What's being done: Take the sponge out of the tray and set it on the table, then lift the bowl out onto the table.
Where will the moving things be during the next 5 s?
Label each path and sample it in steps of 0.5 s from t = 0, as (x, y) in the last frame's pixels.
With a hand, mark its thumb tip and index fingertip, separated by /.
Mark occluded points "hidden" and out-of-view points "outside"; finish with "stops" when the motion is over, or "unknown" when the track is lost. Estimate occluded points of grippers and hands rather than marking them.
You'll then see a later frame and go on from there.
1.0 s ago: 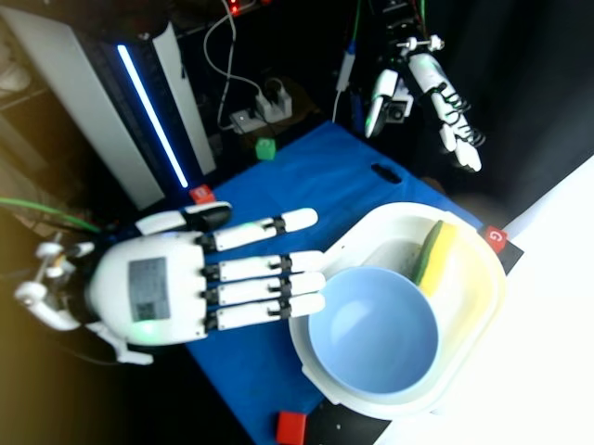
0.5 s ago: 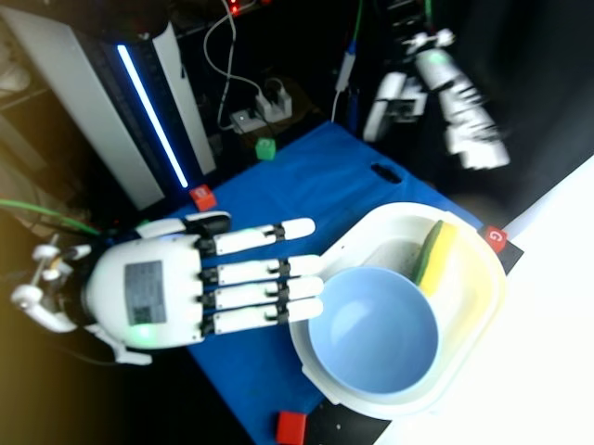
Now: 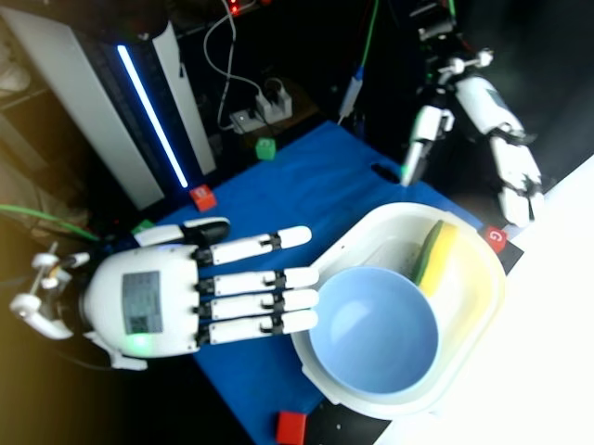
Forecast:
yellow and green sponge: (433, 258) (429, 248) (424, 239) (378, 195) (332, 156) (325, 171) (322, 177) stops
left robot hand: (228, 226)/(310, 234) (231, 231)/(309, 240) (233, 236)/(308, 246) (232, 233)/(307, 252) (231, 229)/(306, 255) (233, 232)/(306, 252) (237, 228)/(314, 242) (242, 220)/(328, 227) (285, 233)/(382, 243) (307, 252)/(405, 271) (315, 269)/(407, 290)
right robot hand: (406, 184)/(510, 221) (412, 197)/(478, 231) (418, 211)/(446, 242) (381, 172)/(393, 203) (338, 131)/(347, 166) (323, 135)/(358, 178) (325, 127)/(389, 158) (340, 109)/(433, 118) (338, 121)/(429, 131) (333, 123)/(422, 137) (333, 127)/(420, 143)

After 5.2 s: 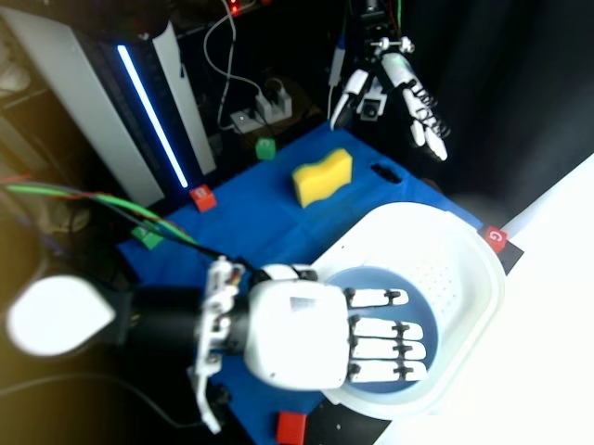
yellow and green sponge: (322, 177) (322, 177) (322, 177) (322, 177) (322, 177) (322, 177) (322, 177) (322, 177) (322, 177) (320, 170) (315, 162)
light blue bowl: (373, 330) (373, 334) (380, 344) (382, 351) (372, 357) (360, 320) (347, 273) (319, 240) (286, 222) (280, 221) (285, 212)
white perforated tray: (397, 311) (393, 311) (390, 315) (388, 319) (386, 323) stops
left robot hand: (317, 275)/(407, 298) (307, 281)/(403, 300) (318, 292)/(373, 297) (322, 296)/(369, 299) (321, 293)/(364, 295) (308, 265)/(345, 264) (292, 231)/(323, 226) (268, 208)/(293, 201) (240, 197)/(261, 190) (235, 199)/(266, 196) (221, 188)/(284, 198)

